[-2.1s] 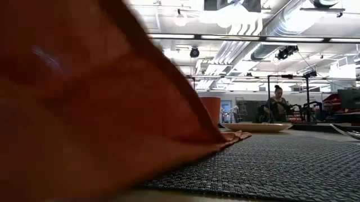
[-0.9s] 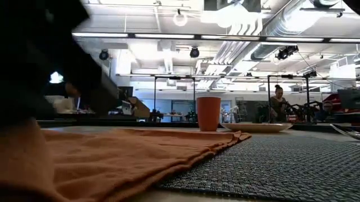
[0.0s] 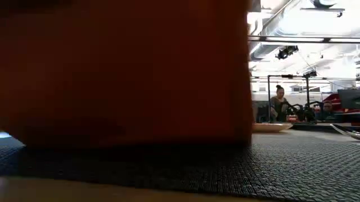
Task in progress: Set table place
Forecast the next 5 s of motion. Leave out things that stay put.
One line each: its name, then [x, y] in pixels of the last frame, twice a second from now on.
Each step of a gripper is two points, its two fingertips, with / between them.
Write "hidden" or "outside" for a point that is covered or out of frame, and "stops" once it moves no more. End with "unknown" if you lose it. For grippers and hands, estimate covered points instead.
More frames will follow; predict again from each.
orange cloth napkin: [127, 76] [172, 109] [168, 117] [164, 124] [159, 131] [155, 135] [155, 136] [155, 138] [156, 140] [169, 129] [155, 123]
left gripper: outside [116, 45]/[120, 44] [120, 62]/[125, 60] [125, 78]/[129, 77] [129, 94]/[134, 92] [130, 107]/[135, 106] [129, 115]/[136, 113] [127, 104]/[135, 104] [121, 126]/[132, 125] [118, 121]/[125, 120] [100, 113]/[105, 112]
right gripper: outside [192, 36]/[198, 36] [203, 64]/[209, 64] [214, 92]/[219, 91] [223, 116]/[228, 115] [226, 123]/[232, 122] [235, 130]/[247, 131] [224, 91]/[234, 99] [225, 123]/[234, 124] [223, 108]/[229, 107] [214, 114]/[219, 113]

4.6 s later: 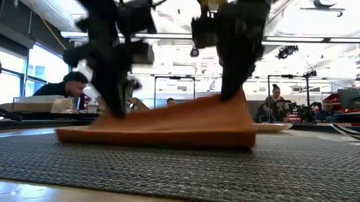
orange cloth napkin: [172, 126] [151, 122] [143, 116] [143, 121] [143, 128] [151, 129] [156, 130] [161, 128] [167, 125] [171, 123] [170, 125]
grey woven placemat: [188, 163] [188, 163] [188, 163] [188, 163] [188, 163] [185, 165] [182, 167] stops
left gripper: [118, 118]/[124, 117] [95, 112]/[101, 111] [85, 93]/[90, 92] [48, 88]/[58, 91] [66, 103]/[74, 105] [100, 127]/[106, 127] [124, 101]/[130, 100] [116, 87]/[131, 84] [98, 79]/[125, 75] [88, 77]/[124, 72] [105, 98]/[136, 95]
right gripper: [222, 102]/[227, 100] [211, 117]/[217, 116] [205, 110]/[211, 109] [214, 105]/[220, 105] [219, 84]/[224, 84] [216, 53]/[222, 64] [224, 58]/[230, 69] [234, 68]/[244, 78] [245, 78]/[260, 87] [256, 88]/[274, 97] [271, 102]/[285, 110]

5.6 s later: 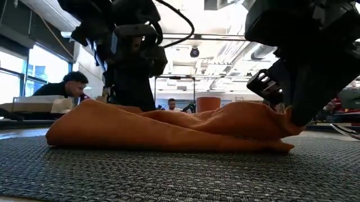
orange cloth napkin: [169, 128] [160, 104] [152, 79] [146, 60] [153, 65] [142, 92] [142, 116] [143, 122] [145, 123] [145, 128] [143, 133]
left gripper: [127, 123]/[152, 122] outside outside outside outside [101, 39]/[105, 38] [108, 84]/[112, 83] [108, 100]/[112, 99] [109, 106]/[113, 105] [107, 119]/[112, 119] [101, 118]/[105, 117]
right gripper: [288, 119]/[299, 126] outside outside outside [206, 6]/[209, 8] [208, 34]/[213, 37] [201, 96]/[205, 97] [200, 110]/[204, 111] [203, 109]/[207, 109] [203, 116]/[208, 116] [197, 110]/[202, 110]

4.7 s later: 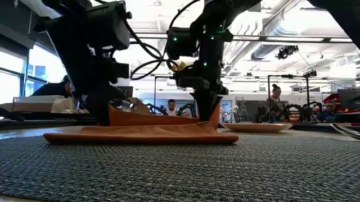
orange cloth napkin: [143, 131] [143, 135] [146, 135] [146, 132] [103, 119] [59, 105] [79, 79] [112, 56] [105, 94] [94, 125] [76, 125]
left gripper: [105, 127]/[109, 126] [99, 112]/[103, 112] [105, 134]/[111, 133] [103, 134]/[108, 134] [76, 102]/[81, 101] [48, 70]/[54, 69] [79, 33]/[84, 32] [114, 21]/[118, 20] [103, 69]/[109, 69] [89, 98]/[97, 97] [72, 70]/[79, 69]
right gripper: [201, 122]/[206, 122] [195, 102]/[199, 102] [181, 126]/[186, 126] [185, 124]/[190, 124] [176, 106]/[180, 107] [166, 88]/[170, 89] [190, 75]/[194, 76] [203, 72]/[208, 74] [223, 75]/[229, 76] [242, 81]/[248, 82] [254, 100]/[259, 101]

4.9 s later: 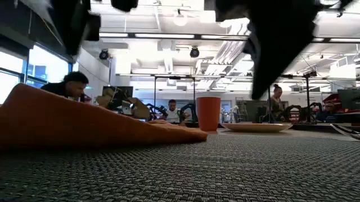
orange cloth napkin: [76, 125] [76, 127] [74, 127] [86, 125] [66, 123] [61, 114] [60, 114] [62, 124] [65, 135] [73, 136] [62, 135]
left gripper: [69, 55]/[75, 54] [84, 128]/[96, 128] [81, 130]/[94, 130] [86, 132]/[97, 132] [66, 109]/[73, 108] [89, 85]/[96, 84] [86, 86]/[94, 85] [72, 103]/[85, 101] [58, 122]/[77, 118] [76, 131]/[88, 131] [72, 127]/[79, 130]
right gripper: [253, 99]/[258, 99] [259, 105]/[265, 107] [255, 104]/[262, 106] [253, 103]/[260, 105] [256, 104]/[264, 106] [256, 104]/[263, 107] [252, 104]/[259, 106] [251, 104]/[258, 106] [250, 104]/[257, 106] [251, 105]/[259, 107] [247, 105]/[255, 107]

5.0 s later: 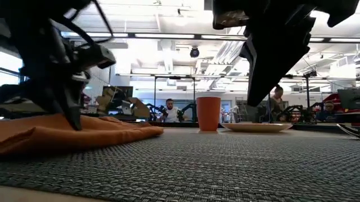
orange cloth napkin: [62, 135] [49, 134] [36, 134] [25, 134] [30, 134] [31, 134] [25, 134] stops
grey woven placemat: [184, 167] [183, 167] [181, 167] [180, 166] [179, 167] [179, 167] [178, 167] [177, 160] stops
cream plate: [256, 127] [256, 127] [256, 127] [256, 127] [256, 127] [256, 127] [256, 127] [256, 127] [256, 127] [256, 127] [248, 127]
left gripper: [72, 127]/[79, 130] [59, 121]/[69, 122] [47, 115]/[58, 113] [21, 122]/[30, 121] [58, 121]/[66, 121] [67, 102]/[74, 101] [49, 124]/[56, 123] [67, 97]/[74, 96] [87, 41]/[118, 38] [102, 27]/[141, 23] [108, 28]/[148, 25]
right gripper: [247, 105]/[255, 107] [230, 116]/[236, 118] [212, 127]/[217, 129] [198, 136]/[202, 138] [205, 134]/[210, 136] [239, 91]/[243, 92] [266, 128]/[271, 129] [258, 104]/[262, 105] [271, 114]/[291, 116] [274, 123]/[294, 129] [271, 125]/[280, 132]

